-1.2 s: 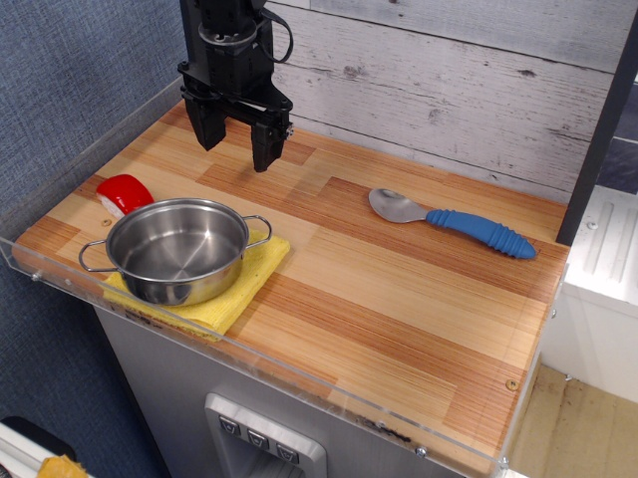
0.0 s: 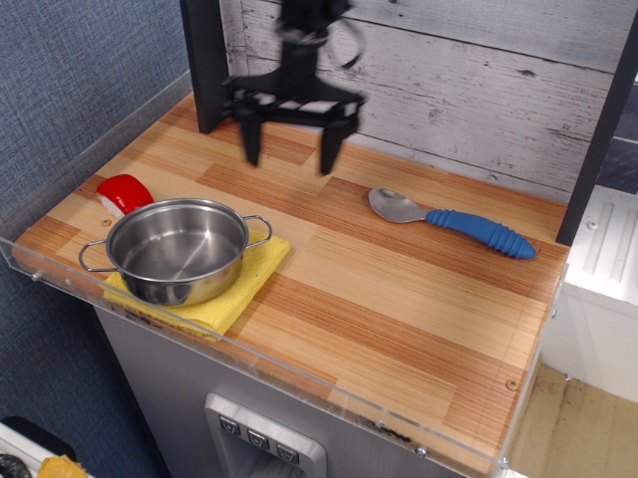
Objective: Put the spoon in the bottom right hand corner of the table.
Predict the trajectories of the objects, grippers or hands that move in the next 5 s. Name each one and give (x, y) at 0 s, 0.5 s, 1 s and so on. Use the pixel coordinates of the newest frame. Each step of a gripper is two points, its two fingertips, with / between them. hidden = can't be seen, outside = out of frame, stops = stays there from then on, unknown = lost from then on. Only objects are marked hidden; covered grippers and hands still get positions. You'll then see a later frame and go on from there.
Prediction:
blue-handled spoon: (455, 223) (455, 223) (455, 223) (455, 223) (455, 223) (455, 223) (449, 222) (435, 238) (428, 277) (433, 333) (438, 359)
black robot gripper: (253, 164)/(326, 173) (348, 182)/(413, 170) (414, 214)/(465, 185) (441, 233)/(481, 202) (455, 242)/(485, 215) (466, 248)/(487, 226) (458, 248)/(479, 230) (437, 264)/(466, 249) (421, 304)/(459, 293) (422, 363)/(464, 355) (426, 390)/(472, 383)

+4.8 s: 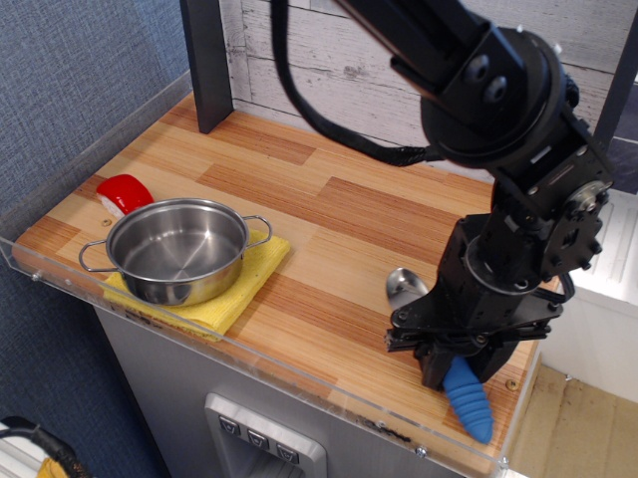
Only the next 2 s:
blue-handled spoon: (445, 356) (428, 362) stops
black robot gripper: (434, 387)/(477, 380) (415, 395)/(465, 388) (395, 354)/(473, 355) (377, 271)/(461, 292) (346, 237)/(422, 262)

